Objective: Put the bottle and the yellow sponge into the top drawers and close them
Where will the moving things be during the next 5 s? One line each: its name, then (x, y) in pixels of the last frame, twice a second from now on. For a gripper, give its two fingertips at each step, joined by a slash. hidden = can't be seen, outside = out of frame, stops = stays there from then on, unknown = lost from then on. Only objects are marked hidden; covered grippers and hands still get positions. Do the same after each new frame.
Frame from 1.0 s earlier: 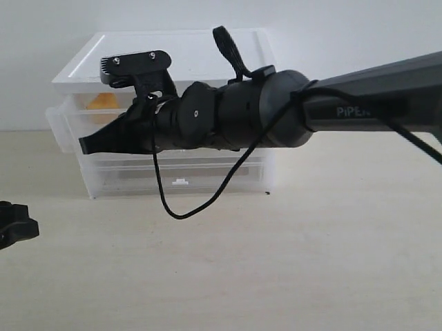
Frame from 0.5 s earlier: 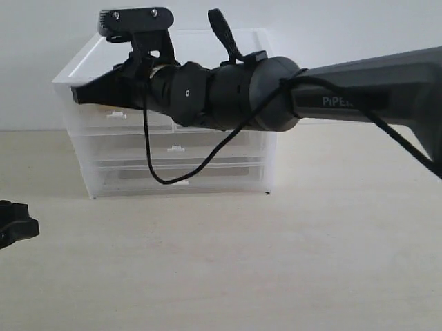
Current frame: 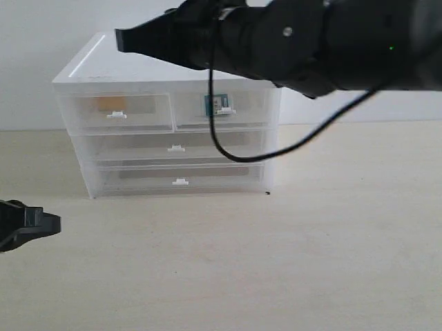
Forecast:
robot's left gripper: (49, 224)/(52, 224) (81, 224)/(83, 224) outside/(0, 174) outside outside outside outside outside outside stops
robot's right gripper: (159, 33)/(159, 33) (227, 104)/(228, 104) (339, 103)/(339, 103) (345, 129)/(345, 129) (345, 129)/(345, 129) (345, 129)/(345, 129) (344, 130)/(345, 129) (344, 130)/(344, 130) (344, 130)/(344, 130) (350, 127)/(350, 127) outside

